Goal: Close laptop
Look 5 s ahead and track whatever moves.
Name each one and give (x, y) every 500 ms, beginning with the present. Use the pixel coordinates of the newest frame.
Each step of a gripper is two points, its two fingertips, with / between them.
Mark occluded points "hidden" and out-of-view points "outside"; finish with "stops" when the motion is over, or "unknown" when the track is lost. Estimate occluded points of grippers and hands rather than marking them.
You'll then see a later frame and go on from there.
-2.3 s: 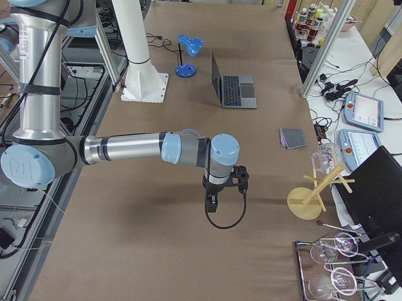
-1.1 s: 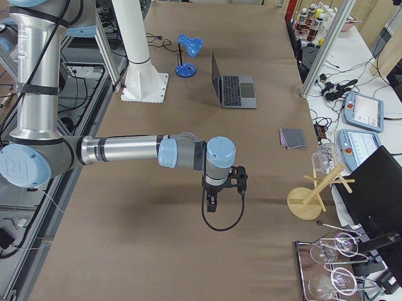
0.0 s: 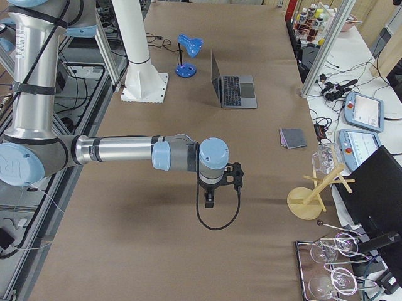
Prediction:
robot's left gripper: outside outside (220, 5)/(220, 6) (214, 24)/(214, 24) (206, 39)/(206, 39) (203, 47)/(203, 47) (204, 51)/(204, 51) (206, 52)/(206, 52) (210, 53)/(210, 53) (219, 53)/(219, 53) (231, 58)/(231, 58)
robot's right gripper: (208, 181)/(208, 203) (215, 152)/(214, 169) (213, 123)/(213, 123) (206, 92)/(206, 92) (197, 81)/(197, 81) (201, 80)/(201, 80) (206, 81)/(206, 81) (210, 81)/(210, 81) (217, 79)/(217, 79) (228, 79)/(228, 79) (239, 79)/(239, 79)

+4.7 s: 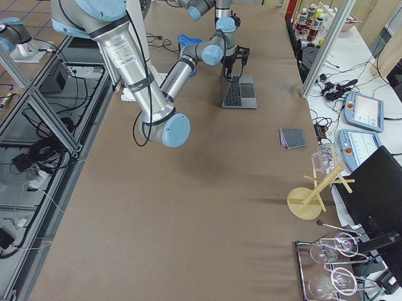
robot's left gripper: (223, 55)/(223, 55) (234, 60)/(234, 60) (240, 66)/(240, 66) (244, 70)/(244, 70) (247, 72)/(247, 72) (248, 74)/(248, 74) (249, 74)/(249, 74) (251, 50)/(251, 50) (242, 14)/(242, 15) outside outside
robot's right gripper: (231, 79)/(231, 79) (244, 81)/(244, 81) (255, 88)/(255, 88) (257, 91)/(257, 91) (256, 97)/(256, 97) (253, 103)/(253, 103) (253, 100)/(253, 100) (264, 100)/(264, 100) (254, 125)/(254, 125) (232, 167)/(232, 168) (221, 188)/(224, 202)

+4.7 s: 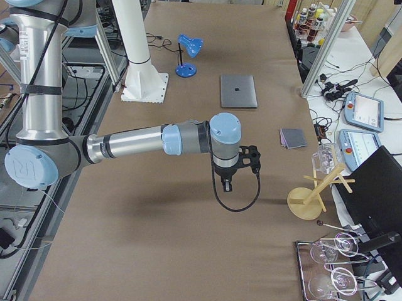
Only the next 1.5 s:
robot's right gripper: (227, 179)/(228, 182) (220, 187)/(223, 205) (218, 185)/(222, 207) (217, 184)/(221, 207)

